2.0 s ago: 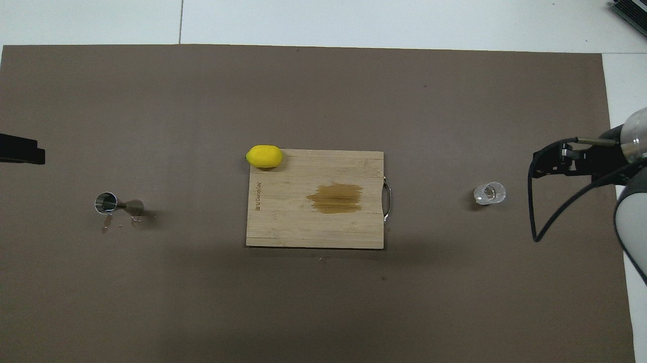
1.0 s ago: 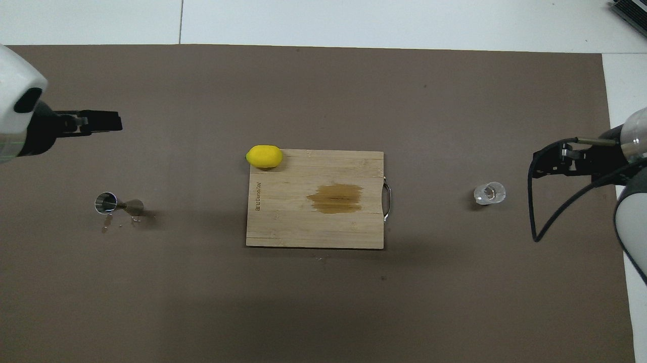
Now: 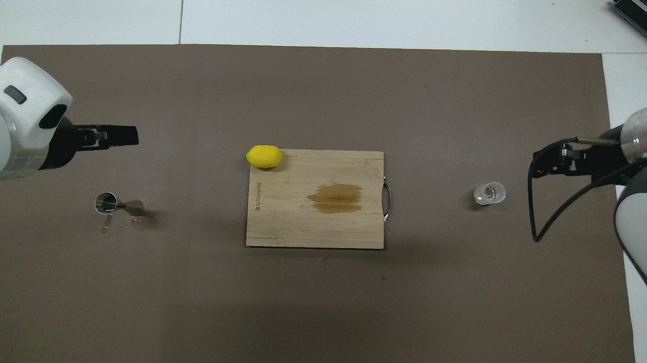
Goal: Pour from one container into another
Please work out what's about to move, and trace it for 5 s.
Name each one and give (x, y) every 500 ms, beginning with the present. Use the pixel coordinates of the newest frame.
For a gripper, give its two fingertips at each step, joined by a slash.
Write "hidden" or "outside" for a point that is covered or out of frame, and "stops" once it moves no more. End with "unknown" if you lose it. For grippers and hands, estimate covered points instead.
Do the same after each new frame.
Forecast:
robot's left gripper: (132, 135)/(80, 140) (142, 156)/(89, 158) (86, 168)/(44, 157) (52, 187)/(34, 162) (46, 212)/(50, 175) (55, 215)/(64, 176) (66, 219)/(68, 181) (88, 224)/(91, 186) (97, 224)/(101, 185) stops

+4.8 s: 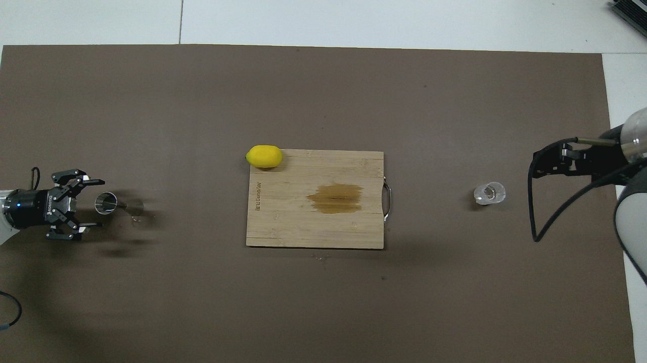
steel jigger: (118, 205) (118, 205) (118, 205) (118, 205) (118, 205) (118, 203) (117, 201) (133, 191) (191, 172) (268, 158) (321, 163)
robot's left gripper: (98, 222)/(101, 183) (104, 219)/(105, 180) (109, 214)/(110, 185) (110, 214)/(112, 185) (110, 213)/(111, 184) (110, 209)/(111, 187) (110, 208)/(111, 187) (120, 201)/(122, 178) (184, 181)/(186, 157) (271, 163)/(270, 139) (335, 169)/(330, 147)

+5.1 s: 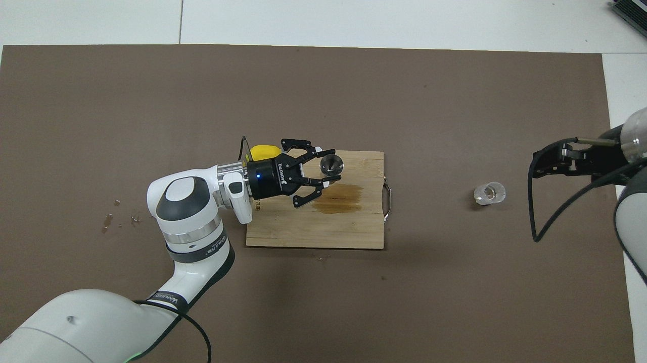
steel jigger: (332, 165) (342, 180) stops
robot's left gripper: (339, 173)/(334, 151) (349, 186)/(343, 164) (352, 187)/(346, 166) (352, 189)/(346, 167) (338, 199)/(327, 161) (291, 202)/(281, 163) (210, 199)/(206, 158) (109, 198)/(112, 154) (31, 192)/(36, 141) (35, 196)/(28, 145) (63, 200)/(37, 160)
robot's right gripper: (593, 180)/(537, 172) (593, 180)/(537, 172) (593, 180)/(537, 172) (593, 180)/(537, 172) (585, 183)/(532, 171) (562, 191)/(529, 163) (541, 194)/(521, 165) (533, 196)/(517, 164) (516, 200)/(504, 167) (492, 212)/(478, 181) (487, 206)/(479, 188)

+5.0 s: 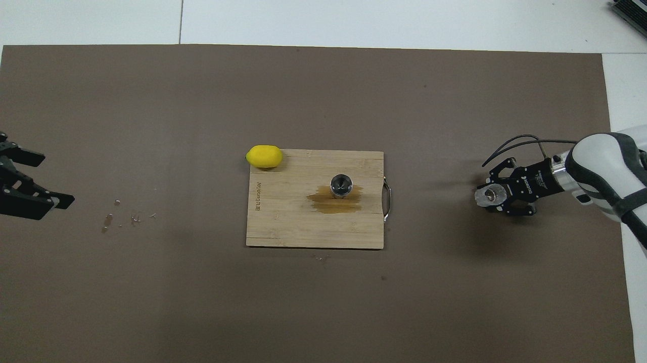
small clear glass: (490, 196) (490, 185) (436, 162) (387, 151) (362, 160) hidden hidden hidden hidden hidden (416, 161)
robot's left gripper: (66, 200)/(37, 161) (78, 193)/(29, 172) (67, 183)/(13, 171) (63, 162)/(6, 159) (75, 152)/(19, 151) (70, 145)/(15, 146) stops
robot's right gripper: (487, 205)/(479, 188) (483, 195)/(476, 177) (430, 175)/(425, 155) (393, 164)/(387, 143) (371, 172)/(361, 152) (371, 179)/(359, 161) (370, 179)/(356, 162) (374, 180)/(359, 165) (372, 187)/(359, 170) (377, 183)/(369, 164) (412, 168)/(409, 148)

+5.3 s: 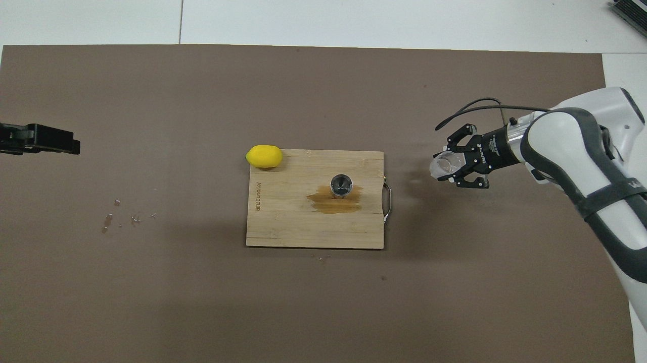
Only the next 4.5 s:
small clear glass: (446, 165) (493, 186) stops
robot's right gripper: (440, 178)/(437, 158) (486, 196)/(482, 177) (484, 197)/(480, 179) (507, 206)/(495, 173) (545, 193)/(520, 165) (544, 169)/(502, 152) (568, 153)/(516, 142) (582, 166)/(526, 159) (577, 171)/(522, 164) (573, 173)/(517, 167)

